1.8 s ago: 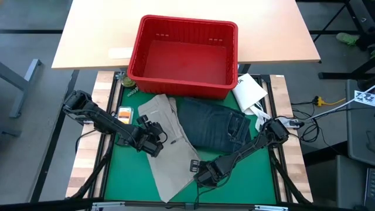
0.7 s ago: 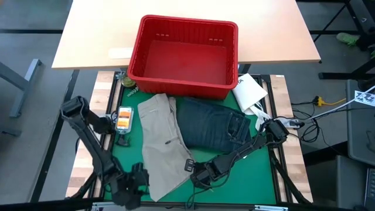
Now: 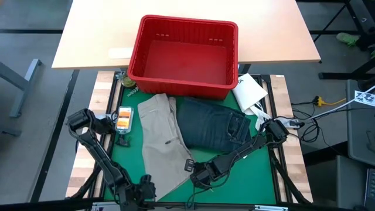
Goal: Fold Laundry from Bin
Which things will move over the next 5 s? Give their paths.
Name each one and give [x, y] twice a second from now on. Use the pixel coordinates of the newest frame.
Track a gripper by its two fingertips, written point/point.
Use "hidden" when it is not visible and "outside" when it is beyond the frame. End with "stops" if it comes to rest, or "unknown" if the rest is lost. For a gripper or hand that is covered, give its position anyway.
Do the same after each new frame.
left gripper: [152, 190]/[154, 200] [154, 191]/[154, 199] [157, 190]/[158, 193] [152, 192]/[153, 194] [149, 196]/[150, 199] [151, 194]/[151, 198] [152, 192]/[153, 198] [151, 193]/[152, 198] [150, 194]/[151, 198] [151, 196]/[150, 200] [154, 198]/[150, 204]

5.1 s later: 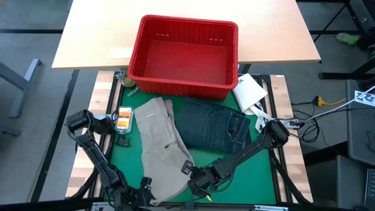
beige trousers: [162, 150] [162, 149] [161, 148] [161, 147] [161, 154] [158, 163] [156, 169] [157, 158] [156, 152] [154, 149] [154, 149]
left gripper: [154, 198]/[150, 205] [154, 196]/[151, 202] [155, 194]/[153, 198] [154, 193]/[153, 196] [146, 203]/[146, 205] [138, 202]/[138, 205] [132, 199]/[131, 201] [131, 182]/[130, 184] [129, 161]/[129, 163] [127, 153]/[127, 155] [124, 149]/[127, 152]
right gripper: [189, 181]/[190, 183] [189, 180]/[189, 183] [188, 180]/[189, 182] [187, 179]/[188, 182] [190, 183]/[190, 185] [184, 184]/[185, 187] [177, 176]/[179, 178] [166, 136]/[167, 138] [158, 121]/[160, 123] [155, 119]/[157, 120] [154, 117]/[158, 119]

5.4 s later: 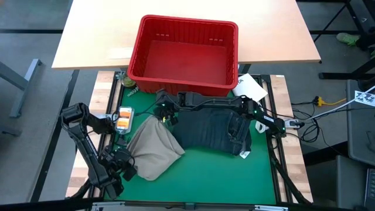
beige trousers: [153, 148] [150, 148] [148, 148] [148, 148] [148, 148] [148, 149] [148, 149] [149, 150] [156, 155] [166, 162] [169, 162]
left gripper: [121, 148]/[128, 152] [130, 152]/[136, 158] [138, 157]/[144, 164] [145, 169]/[151, 176] [144, 173]/[150, 180] [141, 169]/[146, 176] [142, 157]/[146, 164] [143, 150]/[148, 157] [144, 152]/[149, 159] [144, 159]/[148, 166] [139, 162]/[144, 169]
right gripper: [154, 114]/[160, 119] [157, 127]/[163, 133] [160, 139]/[166, 147] [165, 143]/[171, 151] [166, 142]/[172, 150] [165, 148]/[171, 156] [165, 155]/[171, 162] [168, 158]/[171, 163] [172, 161]/[174, 164] [177, 168]/[179, 171] [178, 170]/[180, 173]

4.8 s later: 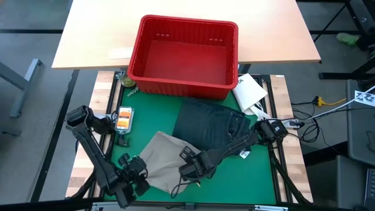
right gripper: [180, 173]/[182, 175] [175, 166]/[178, 171] [169, 160]/[173, 166] [163, 145]/[166, 149] [160, 137]/[162, 140] [160, 135]/[162, 137] [159, 132]/[161, 134] [159, 131]/[161, 133] [159, 131]/[161, 133] [159, 131]/[161, 133] [158, 131]/[162, 136]

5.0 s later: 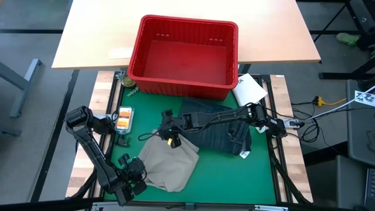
right gripper: [158, 131]/[162, 136] [162, 157]/[166, 164] [169, 176]/[173, 182] [172, 179]/[175, 183] [177, 181]/[179, 184] [180, 180]/[183, 185] [183, 179]/[187, 185] [172, 161]/[175, 166] [180, 178]/[183, 183] [176, 182]/[179, 187] [172, 186]/[175, 191]

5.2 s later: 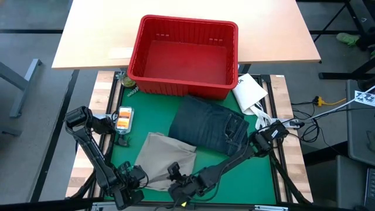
left gripper: [139, 169]/[144, 175] [138, 170]/[142, 177] [136, 171]/[140, 178] [136, 164]/[139, 171] [138, 151]/[139, 159] [138, 144]/[139, 151] [138, 153]/[141, 158] [139, 156]/[143, 160] [140, 158]/[143, 162] stops
right gripper: [171, 188]/[173, 192] [176, 190]/[179, 195] stops

